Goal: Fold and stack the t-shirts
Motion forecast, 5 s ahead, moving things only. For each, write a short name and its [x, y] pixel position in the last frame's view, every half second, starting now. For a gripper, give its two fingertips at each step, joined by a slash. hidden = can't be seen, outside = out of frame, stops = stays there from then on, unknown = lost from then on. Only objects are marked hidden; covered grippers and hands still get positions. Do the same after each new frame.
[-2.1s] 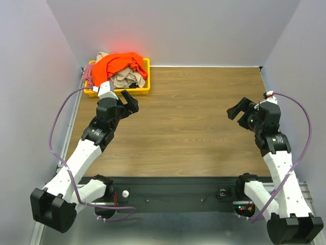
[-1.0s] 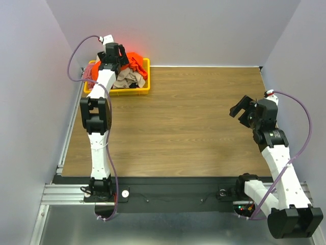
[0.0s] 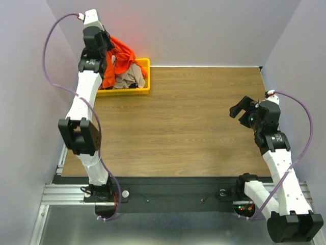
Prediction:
orange t-shirt: [117, 61] [151, 62] [164, 101] [175, 142] [174, 142] [177, 135] [182, 129] [184, 129] [185, 129] [184, 133] [184, 134]
robot's left gripper: [109, 36]/[109, 36] [145, 22]/[145, 22] [157, 63]/[173, 64] [133, 121]/[149, 115] [126, 143]/[140, 133] [122, 140]/[135, 130] [126, 142]/[139, 132] [141, 138]/[148, 134] [152, 141]/[152, 141] [146, 143]/[146, 143] [145, 143]/[145, 143]
robot's right gripper: [231, 109]/[246, 117] [231, 110]/[246, 117] [234, 113]/[249, 120] [213, 136]/[227, 143] [188, 164]/[204, 164] [201, 138]/[217, 144] [209, 117]/[225, 123] [207, 143]/[222, 148] [198, 157]/[214, 160] [196, 163]/[213, 165] [200, 169]/[218, 171]

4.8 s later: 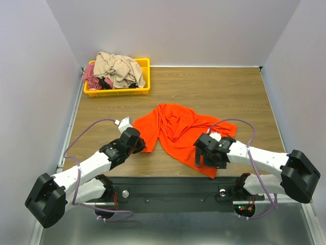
orange t-shirt: [184, 134] [184, 135] [182, 129] [164, 114] [165, 109] [170, 95] [162, 70] [167, 106] [180, 136] [187, 146] [187, 146]
robot's left gripper: [145, 143]/[145, 143] [144, 143]/[144, 143] [143, 123]/[143, 123] [112, 77]/[112, 77] [104, 67]/[104, 67] [113, 50]/[113, 50] [80, 47]/[80, 47] [64, 56]/[64, 56] [140, 82]/[141, 81] [140, 78]/[157, 73] [152, 103]/[168, 101]
robot's right gripper: [199, 166]/[216, 167] [200, 171]/[215, 172] [203, 147]/[203, 147] [226, 90]/[226, 90] [236, 80]/[236, 80] [227, 65]/[227, 65] [252, 52]/[252, 52] [261, 63]/[261, 63] [237, 105]/[238, 105] [229, 101]/[245, 108] [222, 121]/[237, 127]

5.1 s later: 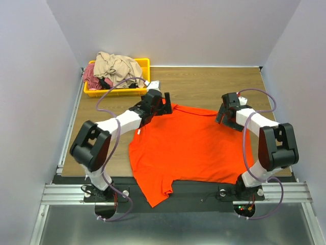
robot's left gripper: [156, 108]/[172, 107] [165, 108]/[180, 107] [166, 85]/[181, 84] [158, 100]/[174, 98] [165, 109]/[179, 108] [169, 103]/[171, 102] [169, 96]/[169, 96] [163, 81]/[177, 85] [159, 94]/[174, 95] [168, 98]/[182, 99] [166, 93]/[180, 94]

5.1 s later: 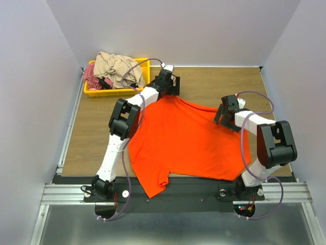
orange t-shirt: [185, 140] [184, 140] [184, 140] [186, 138] [189, 135] [189, 134] [190, 134] [193, 131] [196, 127] stops
robot's left gripper: [165, 89]/[179, 90] [161, 78]/[175, 78] [151, 83]/[166, 83] [150, 94]/[165, 94] [149, 106]/[164, 106] [148, 107]/[163, 107] [148, 107]/[162, 106] [147, 107]/[162, 106] [147, 104]/[162, 104] [153, 99]/[169, 99] [156, 104]/[171, 104]
robot's right gripper: [217, 123]/[232, 129] [217, 122]/[232, 128] [217, 116]/[233, 122] [214, 108]/[229, 113] [213, 103]/[227, 108] [215, 104]/[229, 109] [213, 101]/[227, 105] [214, 93]/[228, 97] [219, 92]/[233, 97] [229, 107]/[244, 116] [226, 127]/[241, 135]

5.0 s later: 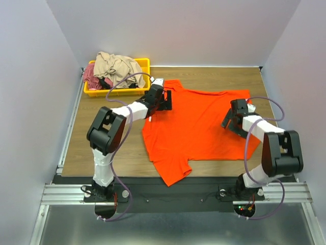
orange t-shirt: [196, 127] [195, 121] [195, 119] stops
robot's left gripper: [156, 104]/[171, 104] [155, 92]/[169, 91] [158, 83]/[172, 82] [154, 83]/[170, 82] [164, 149]/[179, 152] [166, 178]/[180, 182] [165, 168]/[178, 171] [176, 168]/[176, 168] [169, 170]/[169, 170] [168, 167]/[168, 167] [167, 162]/[167, 162]
robot's right gripper: [226, 127]/[241, 135] [223, 115]/[238, 122] [226, 116]/[240, 124] [235, 114]/[249, 124] [236, 129]/[250, 141] [239, 131]/[251, 144] [240, 131]/[252, 145] [244, 132]/[255, 147] [245, 142]/[254, 158] [243, 145]/[251, 159] [246, 150]/[248, 153]

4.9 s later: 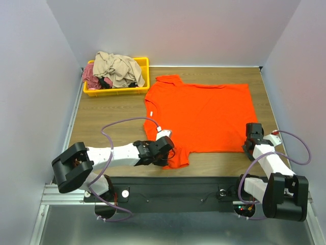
orange t-shirt: [196, 119] [197, 118] [199, 116] [199, 111] [200, 107] [200, 106] [200, 106] [200, 106] [194, 111] [190, 117] [187, 121]
robot's left gripper: [167, 163]/[167, 163] [169, 155]/[169, 155] [171, 135]/[171, 135] [170, 114]/[170, 114] [170, 101]/[170, 101] [165, 92]/[176, 93] [158, 98]/[172, 98] [153, 118]/[159, 117] [145, 128]/[146, 128] [123, 144]/[136, 135] [127, 126]/[142, 117]
robot's right gripper: [246, 150]/[249, 155] [242, 146]/[243, 147] [241, 139]/[241, 139] [243, 130]/[243, 130] [244, 123]/[244, 123] [244, 121]/[244, 121] [240, 111]/[252, 121] [232, 118]/[245, 127] [230, 119]/[242, 130] [227, 131]/[239, 142] [230, 141]/[238, 148]

